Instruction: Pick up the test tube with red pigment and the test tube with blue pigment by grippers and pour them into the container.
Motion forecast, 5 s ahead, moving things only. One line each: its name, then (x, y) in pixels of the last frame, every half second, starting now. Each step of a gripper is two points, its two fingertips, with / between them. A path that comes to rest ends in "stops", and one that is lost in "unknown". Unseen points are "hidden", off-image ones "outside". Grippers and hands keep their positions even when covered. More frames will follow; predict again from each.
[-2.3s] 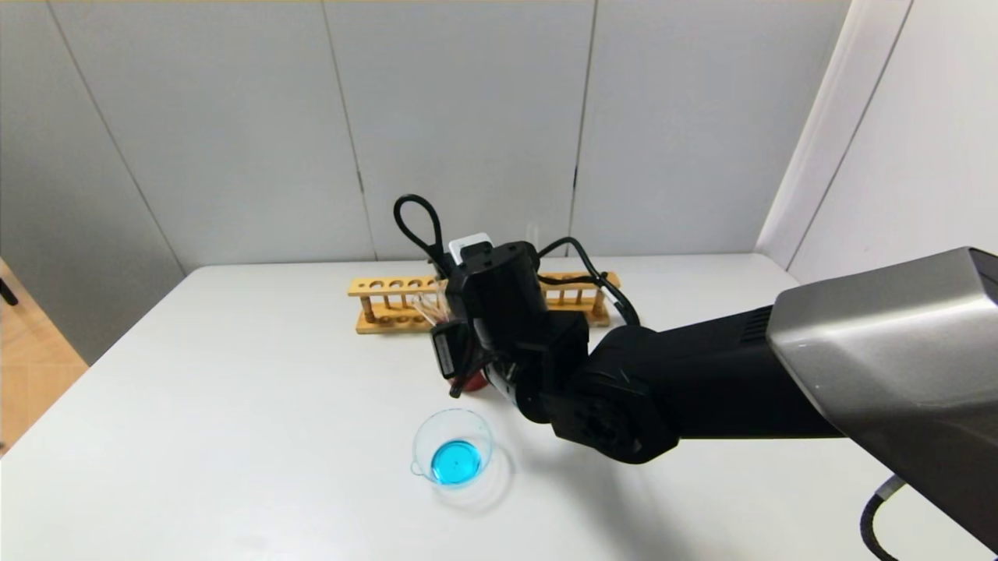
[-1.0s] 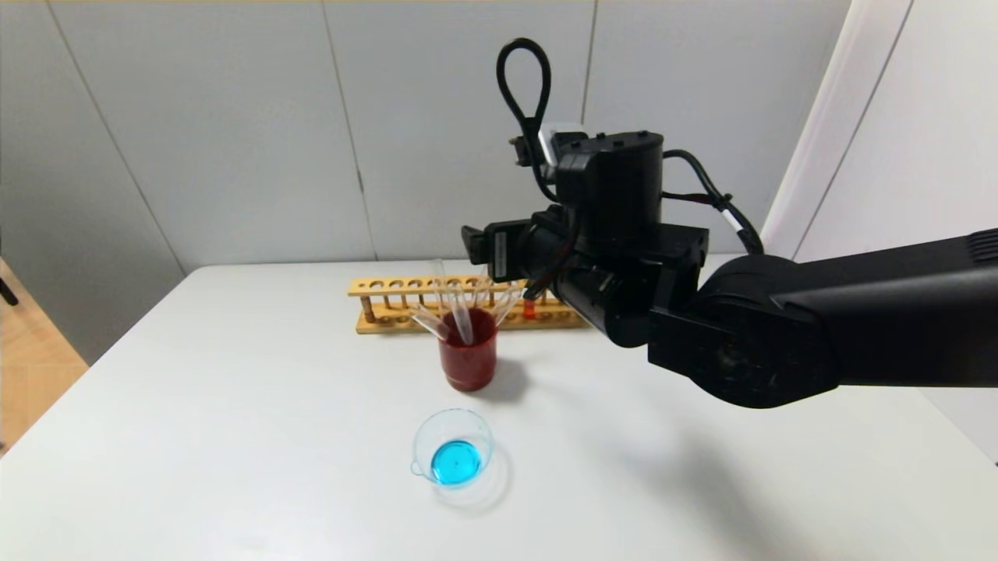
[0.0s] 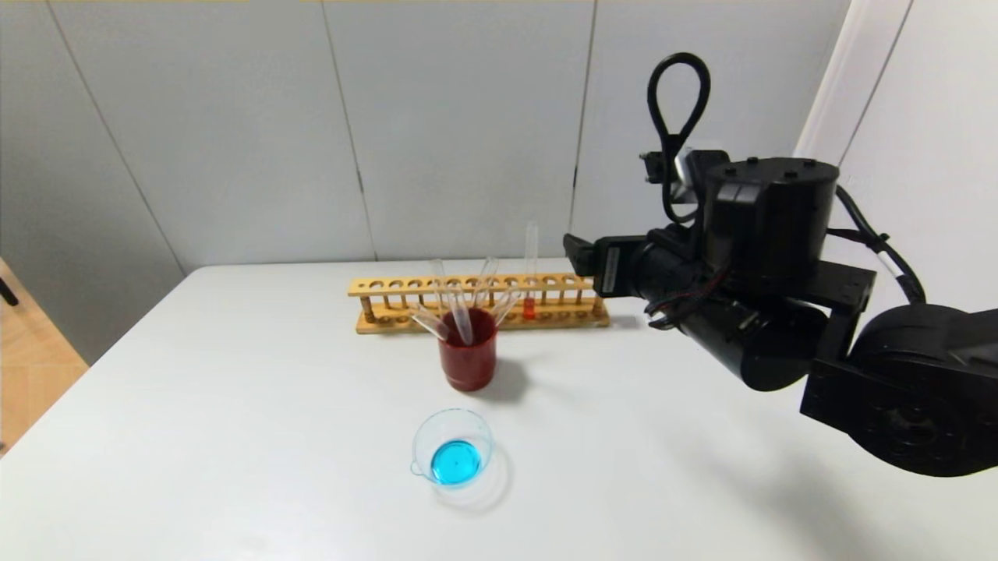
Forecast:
robot's right gripper: (573, 230)/(658, 230) (614, 219)/(704, 221) (656, 206)/(753, 212) (689, 203)/(791, 211) (684, 209)/(783, 216) (673, 199)/(764, 210) (620, 200)/(703, 201) (582, 197)/(658, 193) (547, 211)/(617, 202) (530, 222)/(598, 211) (520, 229)/(587, 217)

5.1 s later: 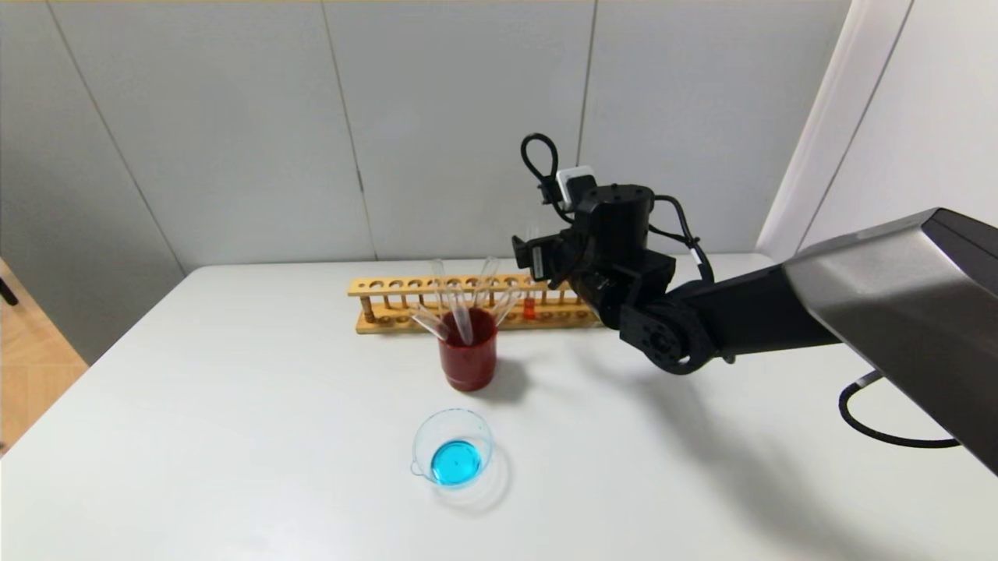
test tube with red pigment: (530, 273) (530, 273) (530, 273) (530, 272) (532, 271) (532, 268) (535, 245) (543, 217) (559, 193) (598, 168) (656, 128)
robot's right gripper: (519, 231)/(585, 219) (512, 240)/(577, 228) (505, 247)/(568, 235) (515, 247)/(549, 240) (526, 245)/(534, 243) (527, 245)/(536, 243) (531, 223)/(540, 221) (539, 187)/(548, 186) (555, 161)/(565, 160) (596, 131)/(608, 130) (665, 89)/(679, 88)

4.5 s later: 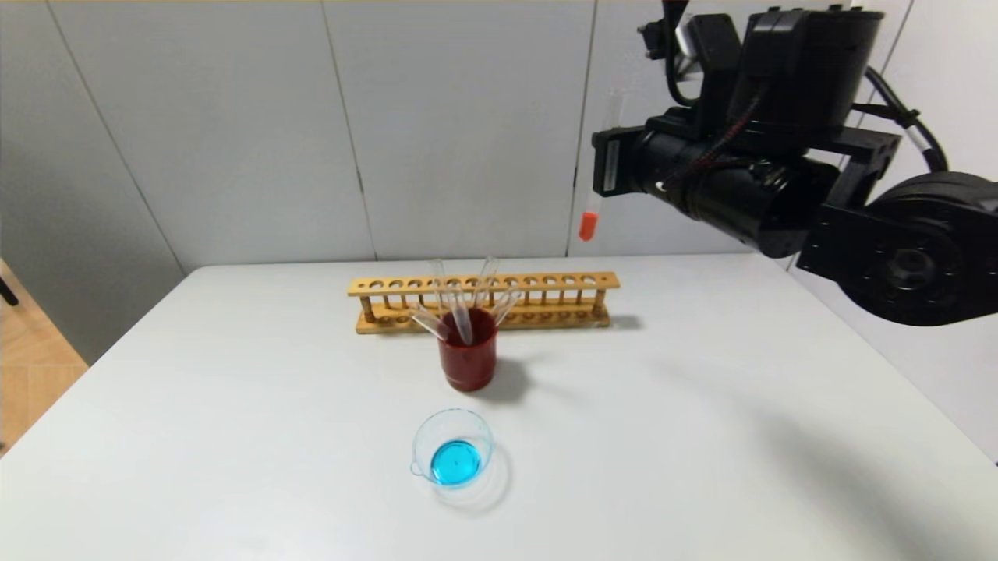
test tube with red pigment: (600, 167) (660, 126) (638, 164) (616, 233) (620, 299) (612, 352) (586, 371) (548, 383) (538, 386) stops
robot's right gripper: (600, 130)/(612, 129) (668, 87)/(681, 86) (645, 115)/(658, 112) (618, 196)/(631, 191) (615, 261)/(628, 254) (604, 319)/(615, 311) (569, 345)/(579, 336) (520, 365)/(528, 353) (513, 383)/(519, 371) (519, 376)/(522, 363) (514, 384)/(515, 371)

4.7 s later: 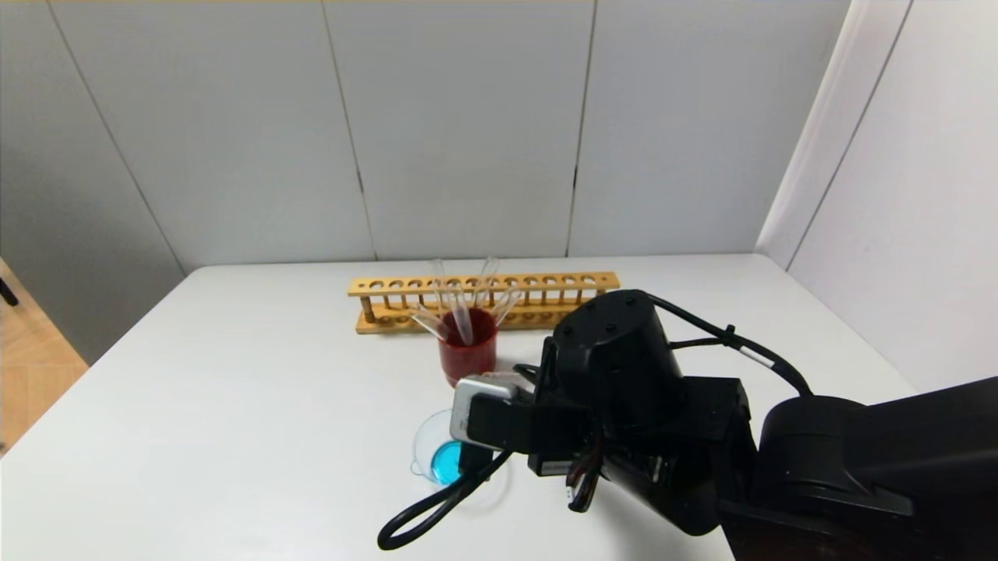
test tube with red pigment: (535, 383) (533, 380) (532, 377) (527, 377) (523, 374) (520, 370) (516, 366) (515, 362) stops
robot's right gripper: (518, 379)/(520, 367) (511, 387)/(511, 375) (501, 383)/(499, 372) (498, 391)/(495, 381) (498, 400)/(493, 390) (489, 393)/(483, 384) (488, 393)/(483, 383) (498, 390)/(492, 381) (490, 385)/(484, 376) stops

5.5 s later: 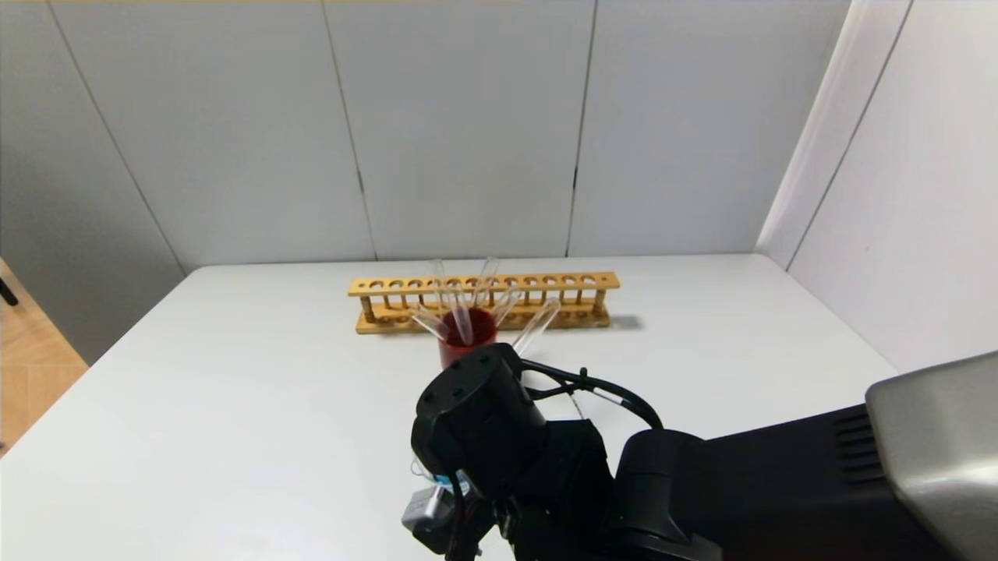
test tube with red pigment: (507, 358) (506, 358) (505, 357) (504, 360) (504, 358) (507, 356) (511, 362) (502, 364) (497, 366) (503, 366) (510, 332)
robot's right gripper: (486, 391)/(478, 384) (479, 392)/(471, 385) (482, 394)/(473, 387) (483, 398)/(473, 391) (483, 395)/(474, 389) (482, 391)/(475, 383) (480, 384)/(479, 372) (469, 375)/(477, 364) (470, 341)/(482, 334) (491, 332)/(505, 329) (508, 306)/(522, 304)

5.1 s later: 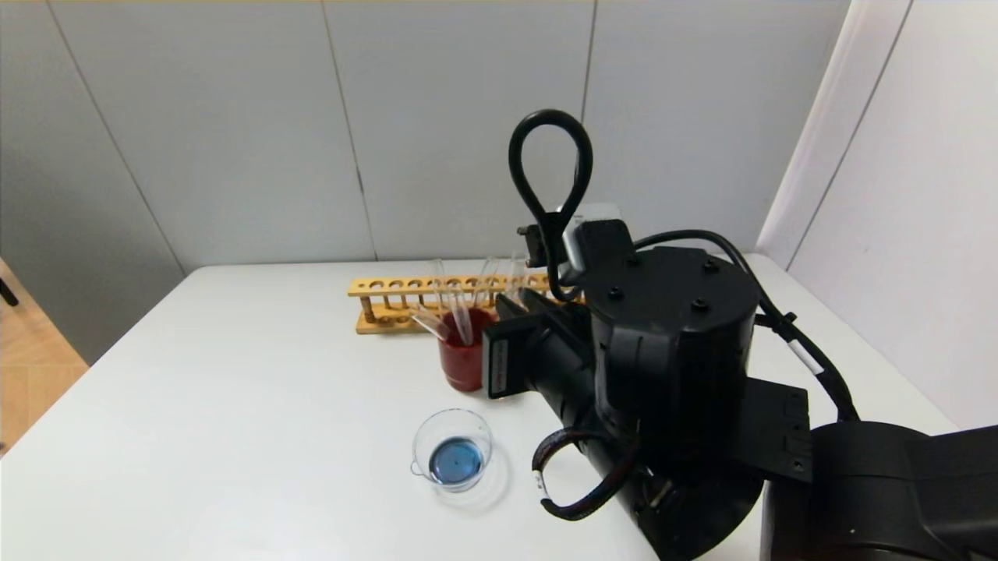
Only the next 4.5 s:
test tube with red pigment: (511, 327) (505, 308) (499, 288) (493, 272) (487, 280) (482, 295) (476, 316) (470, 328) (469, 332) (466, 336)
robot's right gripper: (508, 300)/(522, 298) (515, 250)/(528, 249) (503, 228)/(515, 227) (494, 240)/(505, 238) (479, 242)/(490, 240) (480, 262)/(490, 260) (474, 282)/(484, 280) (462, 303)/(472, 299) (460, 306)/(470, 302) (454, 322)/(464, 318)

